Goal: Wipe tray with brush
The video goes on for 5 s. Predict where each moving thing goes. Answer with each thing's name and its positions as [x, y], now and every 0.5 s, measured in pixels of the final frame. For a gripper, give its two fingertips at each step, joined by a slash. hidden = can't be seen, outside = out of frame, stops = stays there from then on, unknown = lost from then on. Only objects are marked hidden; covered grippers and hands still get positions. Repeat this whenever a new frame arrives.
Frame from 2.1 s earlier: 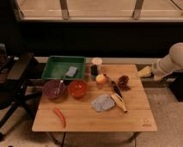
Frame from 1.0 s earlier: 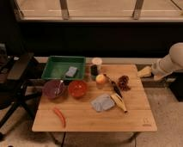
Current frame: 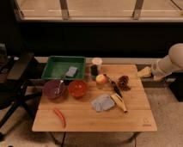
robot's right gripper: [139, 77]/[156, 79] [127, 81]/[142, 78] [117, 86]/[131, 81] [117, 86]/[130, 81] [106, 85]/[119, 78] [105, 85]/[117, 80] [105, 87]/[116, 82] [106, 88]/[117, 84] [106, 89]/[117, 86] [110, 88]/[116, 86] [117, 89]/[117, 89]

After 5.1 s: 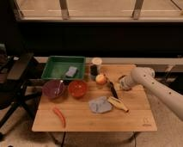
dish brush with black handle: [110, 86] [110, 86] [110, 86] [110, 86] [110, 86] [108, 87] [107, 87] [112, 80] [115, 67] [113, 58] [111, 55]
grey cloth: [100, 105] [100, 105] [100, 105] [100, 105] [100, 105] [97, 107] [95, 109] stops
banana: [118, 104] [118, 104] [118, 104] [118, 104] [118, 104] [116, 105] [115, 107] stops
clear cup holding an apple: [101, 81] [101, 81] [101, 81] [101, 81] [101, 81] [100, 83] [100, 86] stops
blue cup with dark contents: [94, 72] [94, 72] [94, 72] [94, 72] [94, 72] [92, 73] [90, 73] stops
robot's right gripper: [117, 89]/[118, 89] [112, 88]/[121, 85] [107, 88]/[120, 84] [104, 89]/[117, 85] [104, 91]/[114, 88] [107, 91]/[111, 90] [109, 92]/[110, 92] [117, 82]/[118, 82] [123, 68]/[124, 68] [118, 57]/[118, 56] [118, 57]/[118, 56]

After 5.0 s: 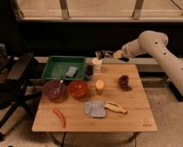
dish brush with black handle: [111, 55] [98, 54] [78, 56] [72, 59] [72, 63] [75, 70] [80, 71] [82, 70] stops
robot's right gripper: [118, 57]/[118, 56] [107, 54]/[108, 53] [86, 55]/[87, 55] [82, 57]/[83, 56] [78, 61]/[78, 60] [80, 68]/[80, 67] [88, 68]/[89, 68] [88, 68]/[89, 68] [89, 69]/[89, 68] [89, 69]/[90, 69] [87, 69]/[88, 68]

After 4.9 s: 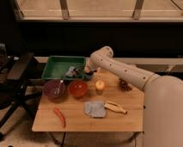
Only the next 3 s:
dish brush with black handle: [83, 72] [80, 70] [76, 67] [75, 68] [80, 73] [82, 73] [82, 72]
robot's right gripper: [88, 69]/[89, 69] [86, 69]/[86, 68] [80, 64]/[81, 63] [79, 65]/[80, 64] [87, 72]/[87, 72] [89, 72]/[90, 72] [88, 70]/[89, 69]

